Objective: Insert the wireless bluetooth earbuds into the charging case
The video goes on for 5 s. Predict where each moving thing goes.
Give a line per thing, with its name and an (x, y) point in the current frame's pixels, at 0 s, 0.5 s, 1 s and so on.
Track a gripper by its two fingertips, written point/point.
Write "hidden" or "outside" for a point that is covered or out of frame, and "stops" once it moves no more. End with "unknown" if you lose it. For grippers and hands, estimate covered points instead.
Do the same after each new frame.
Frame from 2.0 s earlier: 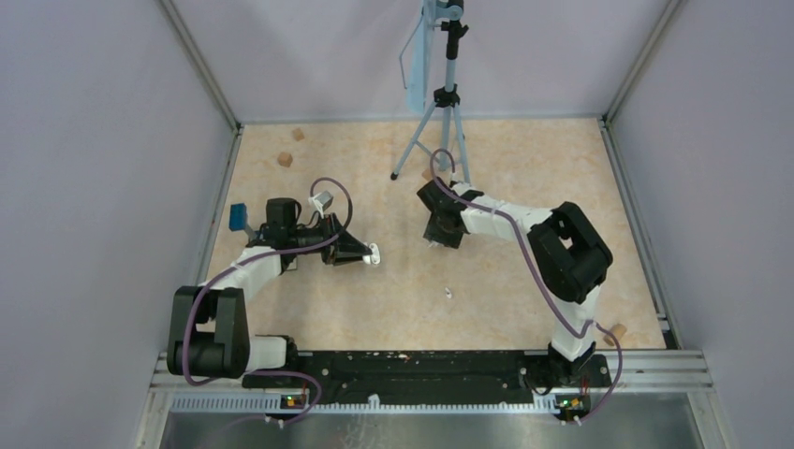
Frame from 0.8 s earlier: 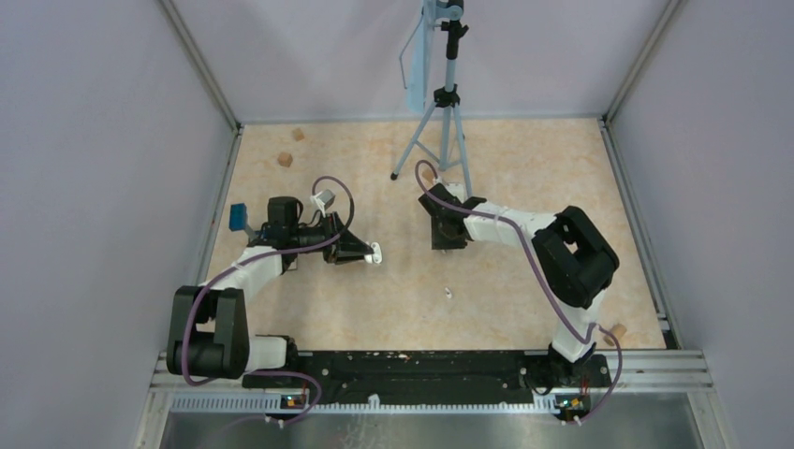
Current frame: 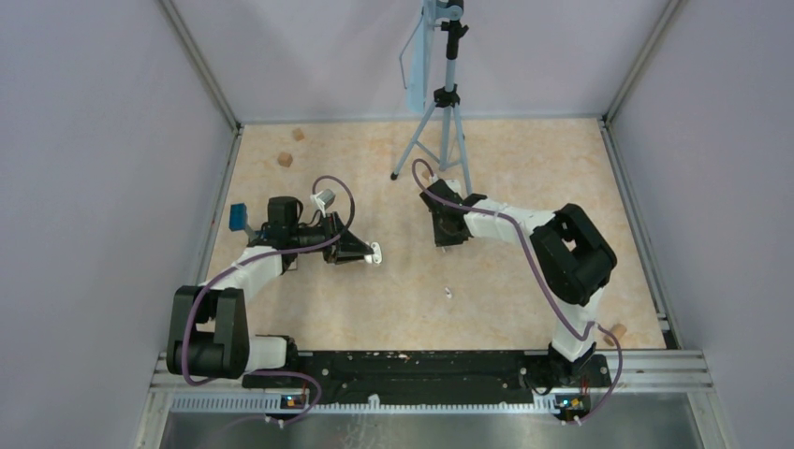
white charging case: (373, 253) (373, 254) (377, 252) (382, 249) (387, 243) (390, 235) stops
white earbud: (443, 249) (443, 249) (437, 241) (427, 228) (415, 222) (404, 220) (395, 222) stops
robot's left gripper: (371, 254)/(373, 250) (371, 254)/(373, 251) (372, 257)/(374, 254) (379, 251)/(381, 248) (385, 235)/(386, 231) (387, 232)/(387, 226) stops
robot's right gripper: (442, 244)/(446, 243) (441, 244)/(446, 244) (440, 250)/(444, 250) (426, 223)/(430, 222) (413, 212)/(416, 212) (403, 209)/(406, 208) (394, 217)/(397, 216) stops

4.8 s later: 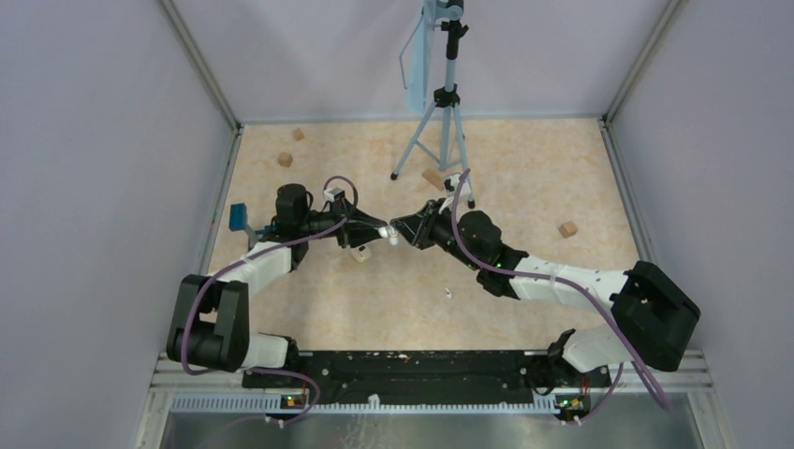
robot's right gripper: (392, 220)/(395, 219) (394, 218)/(397, 217) (395, 218)/(398, 217) (390, 221)/(393, 221) (391, 222)/(394, 221) (391, 223)/(394, 223) (390, 225)/(393, 224) (391, 227)/(394, 226) (391, 229)/(393, 228) (391, 233)/(394, 232) (391, 237)/(394, 235)

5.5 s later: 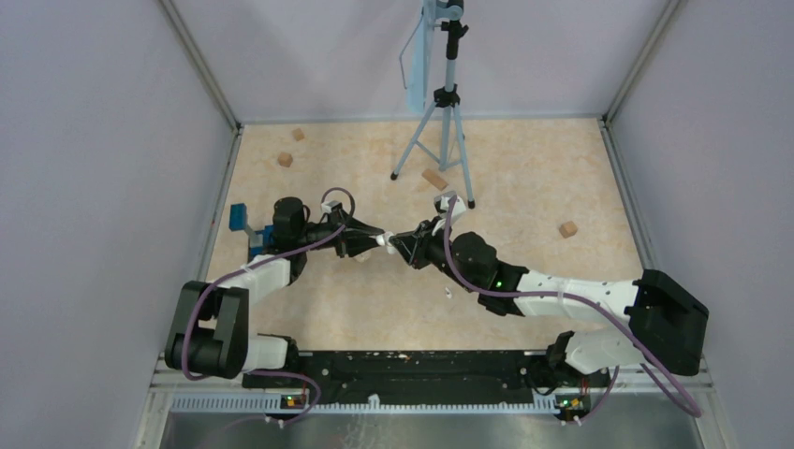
white charging case: (386, 242) (385, 234) (385, 228) (387, 215) (386, 217) (386, 218) (386, 218) (386, 218) (386, 218) (384, 222) (382, 227)
white earbud: (388, 237) (387, 230) (387, 224) (388, 210) (388, 212) (388, 213) (388, 213) (388, 213) (388, 213) (387, 217) (386, 222)
robot's left gripper: (383, 237)/(383, 230) (381, 232)/(380, 224) (381, 231)/(380, 224) (383, 209)/(383, 204) (383, 216)/(383, 210) (383, 217)/(383, 211) (383, 217)/(384, 211) (383, 217)/(384, 211) (383, 217)/(384, 211) (383, 219)/(383, 213) (382, 226)/(383, 221)
robot's right gripper: (391, 238)/(395, 237) (384, 251)/(392, 246) (389, 249)/(409, 240) (408, 242)/(417, 240) (400, 231)/(403, 230) (395, 230)/(402, 229) (391, 223)/(401, 223) (390, 227)/(398, 227) (389, 223)/(396, 223) (391, 223)/(395, 223) (388, 229)/(392, 228)

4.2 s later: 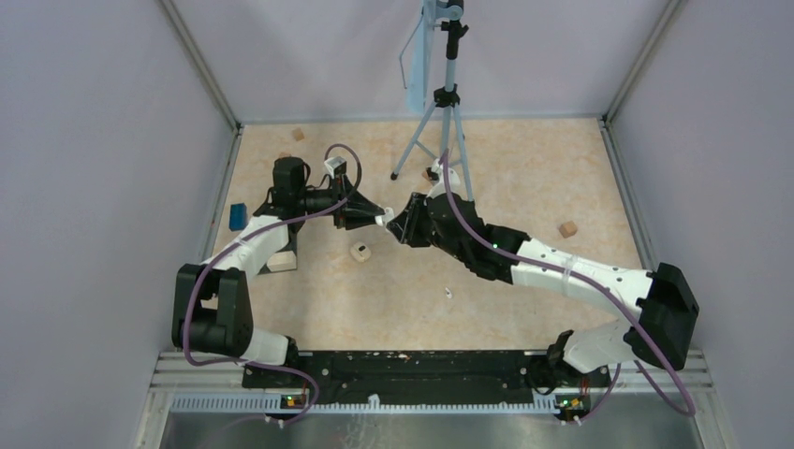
robot's right gripper: (389, 223)/(395, 223) (391, 226)/(396, 225) (387, 232)/(390, 230) (384, 235)/(391, 231) (379, 235)/(399, 226) (393, 232)/(411, 226) (391, 231)/(405, 229) (388, 230)/(397, 228) (388, 232)/(393, 231) stops

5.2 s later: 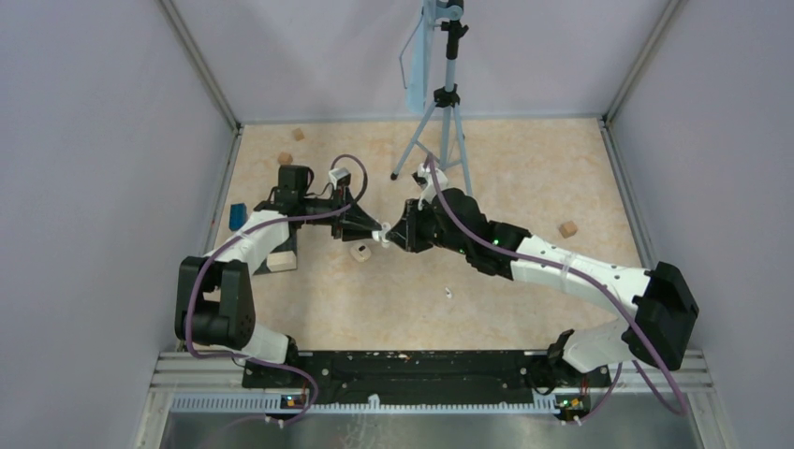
white charging case: (382, 234) (382, 235) (383, 237) (385, 250) (385, 259) stops
white earbud: (386, 229) (385, 230) (386, 233) (387, 246) (387, 256) stops
robot's left gripper: (380, 233)/(381, 227) (380, 233)/(381, 228) (380, 232)/(381, 227) (383, 252)/(385, 249) (381, 258)/(384, 255) stops
robot's right gripper: (388, 234)/(391, 233) (386, 237)/(386, 237) (390, 235)/(400, 230) (463, 301)/(476, 301) (451, 301)/(461, 299) (456, 293)/(462, 292) (451, 284)/(460, 284) (431, 302)/(442, 301) (447, 281)/(459, 281) (452, 283)/(463, 285) (449, 283)/(452, 284)

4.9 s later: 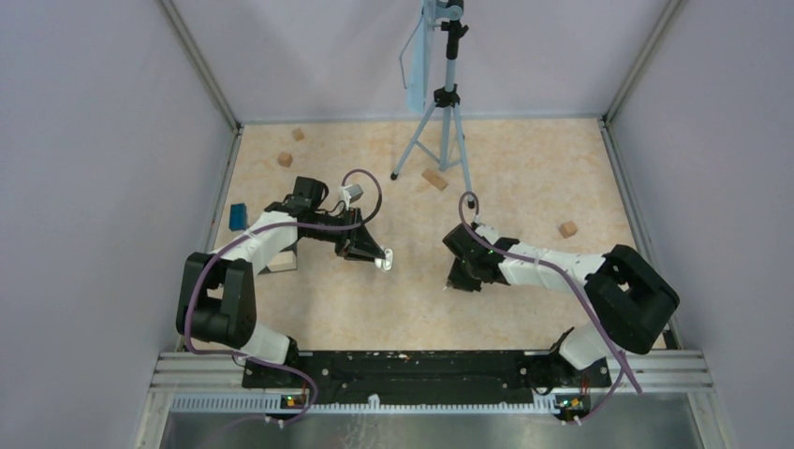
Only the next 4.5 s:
white charging case: (385, 259) (385, 259) (394, 276) (403, 281) (410, 273) (411, 271) (400, 265) (380, 252) (380, 259) (380, 262)
white earbud: (387, 256) (387, 256) (397, 272) (406, 277) (412, 269) (414, 267) (404, 261) (382, 249) (382, 255) (382, 258)
white earbud: (447, 287) (443, 289) (448, 289) (449, 266) (436, 257) (427, 248) (419, 242) (414, 240) (414, 240) hidden
robot's left gripper: (382, 258)/(384, 255) (382, 258)/(384, 256) (392, 273)/(394, 271) (401, 278)/(404, 274) (409, 269)/(411, 265) (409, 268)/(411, 264) (405, 269)/(408, 265) (378, 253)/(380, 248) (377, 258)/(379, 254) (376, 260)/(379, 256)
robot's right gripper: (450, 284)/(453, 285) (445, 283)/(448, 283) (450, 285)/(452, 284) (452, 261)/(454, 261) (438, 256)/(440, 256) (432, 252)/(432, 252) (434, 254)/(439, 253) (426, 250)/(438, 252) (423, 242)/(433, 247) (410, 234)/(417, 238)

